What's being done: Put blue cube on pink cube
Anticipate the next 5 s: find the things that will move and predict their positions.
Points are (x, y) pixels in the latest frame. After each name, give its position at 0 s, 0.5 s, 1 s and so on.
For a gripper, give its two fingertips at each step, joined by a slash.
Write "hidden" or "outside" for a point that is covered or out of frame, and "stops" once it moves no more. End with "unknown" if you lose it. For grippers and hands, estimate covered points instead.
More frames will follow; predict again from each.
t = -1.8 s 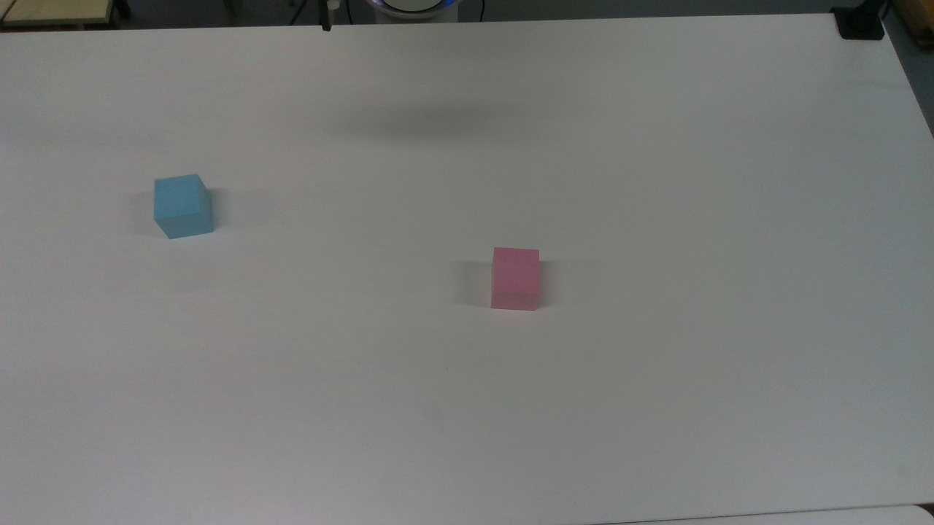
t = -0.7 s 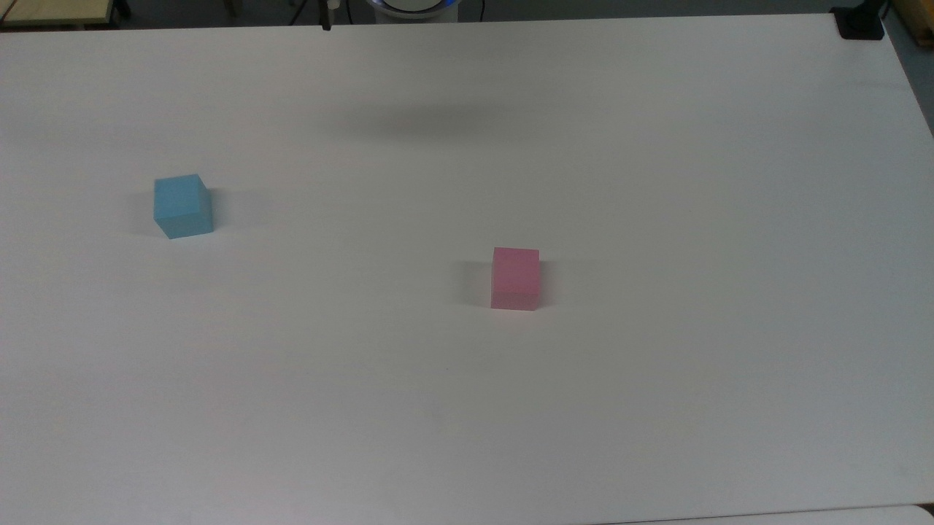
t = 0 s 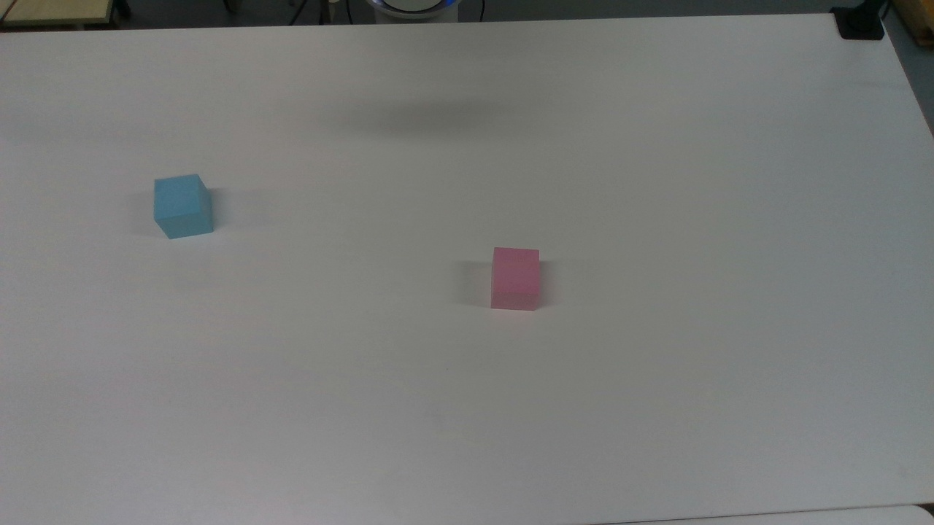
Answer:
gripper: (242, 7)/(326, 19) (246, 3)/(329, 15) (243, 3)/(326, 14) (242, 3)/(326, 13) outside (120, 25)/(200, 17) (122, 125)/(195, 121) (129, 170)/(198, 167) (125, 177)/(193, 176) (135, 197)/(200, 199) (146, 201)/(209, 202)

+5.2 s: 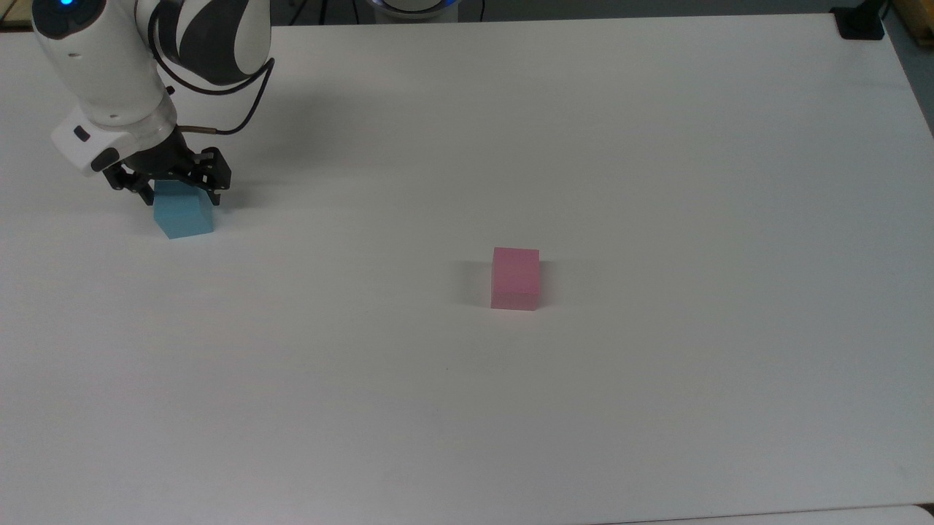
blue cube: (184, 206) (206, 212) (279, 195) (361, 154) (409, 152) (463, 191) (492, 230) (502, 251) (519, 257) (529, 257) (531, 257)
gripper: (152, 206)/(213, 206) (177, 216)/(222, 217) (255, 196)/(305, 196) (337, 149)/(387, 152) (385, 147)/(437, 153) (438, 187)/(487, 195) (468, 231)/(514, 240) (477, 255)/(523, 262) (495, 256)/(540, 263) (508, 256)/(553, 264) (497, 255)/(565, 266)

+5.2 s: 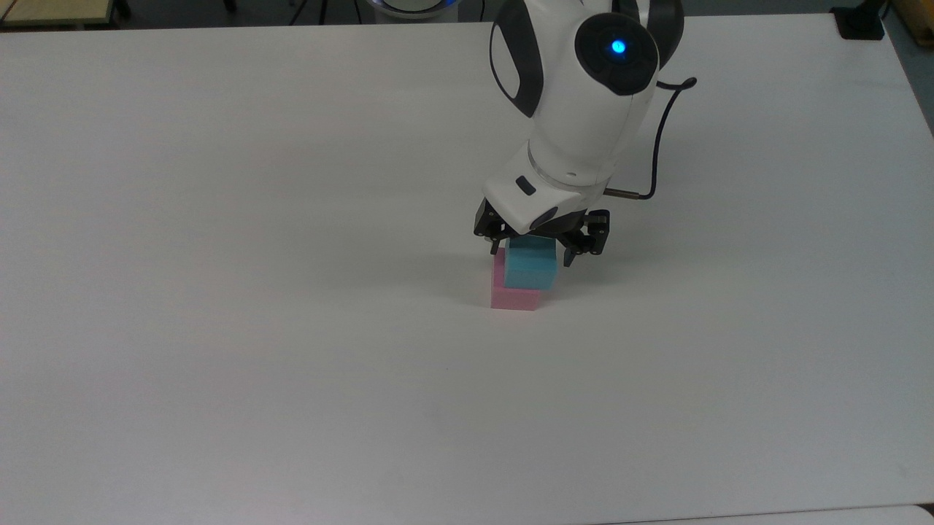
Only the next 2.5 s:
gripper: (497, 254)/(565, 266) (427, 155)/(504, 178) (314, 4)/(396, 29) outside stops

